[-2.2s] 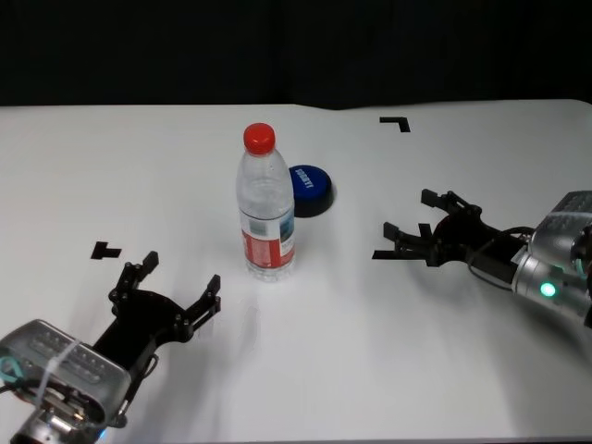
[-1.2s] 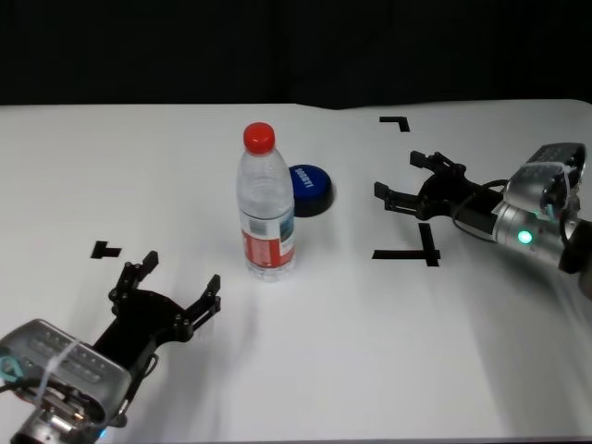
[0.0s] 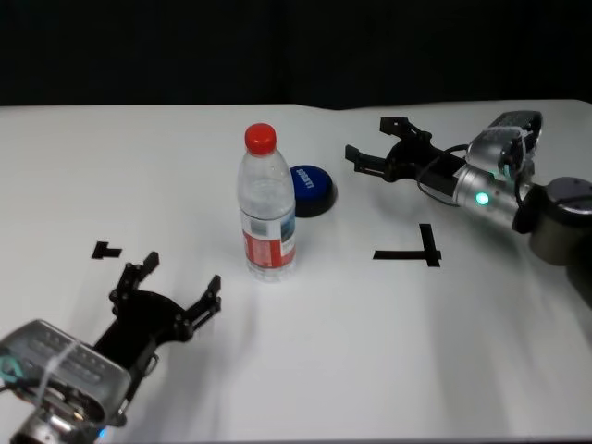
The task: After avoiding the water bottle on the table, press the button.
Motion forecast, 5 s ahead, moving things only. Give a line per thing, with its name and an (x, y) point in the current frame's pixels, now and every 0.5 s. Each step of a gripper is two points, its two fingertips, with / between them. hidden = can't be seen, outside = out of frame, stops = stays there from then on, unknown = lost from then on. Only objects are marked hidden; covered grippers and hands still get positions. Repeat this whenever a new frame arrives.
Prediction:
robot's right gripper: (347, 139)/(380, 115) (336, 142)/(370, 119) (337, 142)/(370, 120) (337, 141)/(370, 119) (343, 127)/(378, 104) (341, 122)/(377, 97) (323, 133)/(357, 107) (310, 150)/(341, 125) (309, 147)/(341, 123) (311, 140)/(344, 116) (309, 147)/(341, 122)

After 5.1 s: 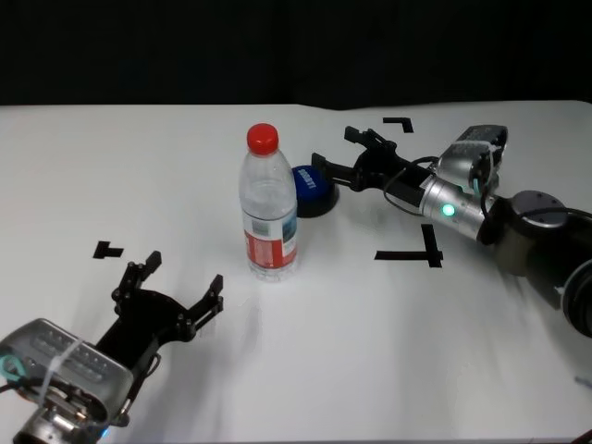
robot's right gripper: (309, 147)/(341, 123) (312, 145)/(344, 120) (327, 138)/(360, 113) (331, 149)/(364, 126) (321, 163)/(353, 139) (309, 167)/(341, 143) (308, 166)/(340, 142) (308, 167)/(339, 142) (316, 158)/(348, 133) (333, 140)/(366, 114) (337, 121)/(370, 92)

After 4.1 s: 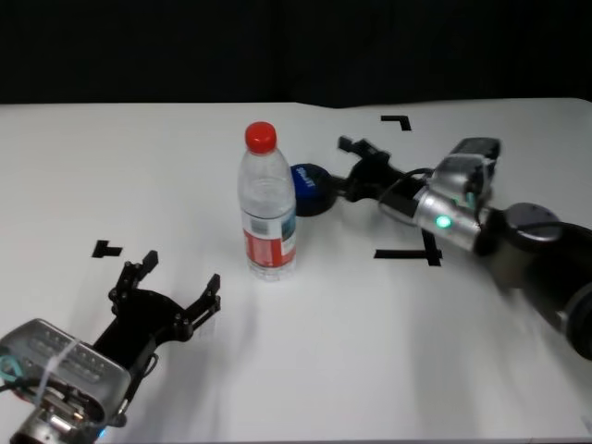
robot's right gripper: (319, 155)/(352, 130) (336, 136)/(369, 109) (336, 118)/(369, 89) (325, 119)/(357, 87) (319, 135)/(349, 102) (323, 151)/(354, 121) (339, 155)/(373, 128) (344, 152)/(378, 127) (333, 152)/(367, 126) (317, 159)/(350, 133) (309, 169)/(342, 142)

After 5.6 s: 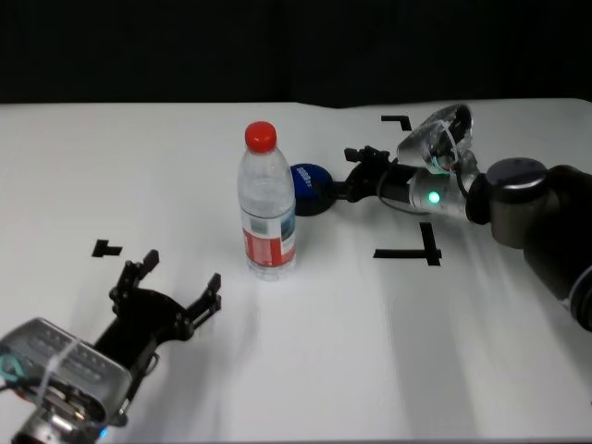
robot's right gripper: (310, 171)/(343, 145) (313, 164)/(349, 138) (315, 162)/(351, 136) (309, 164)/(344, 138) (307, 170)/(342, 143) (312, 151)/(350, 127) (327, 122)/(368, 102) (360, 109)/(405, 91) (414, 121)/(466, 105) (452, 142)/(512, 131) (450, 181)/(508, 175)

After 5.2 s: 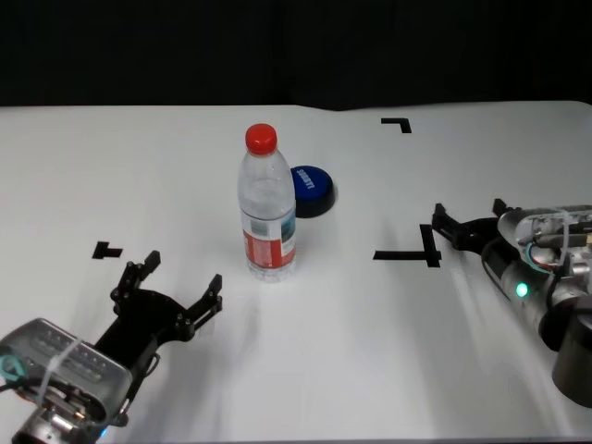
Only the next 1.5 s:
robot's right gripper: (443, 195)/(500, 191) (430, 209)/(485, 203) stops

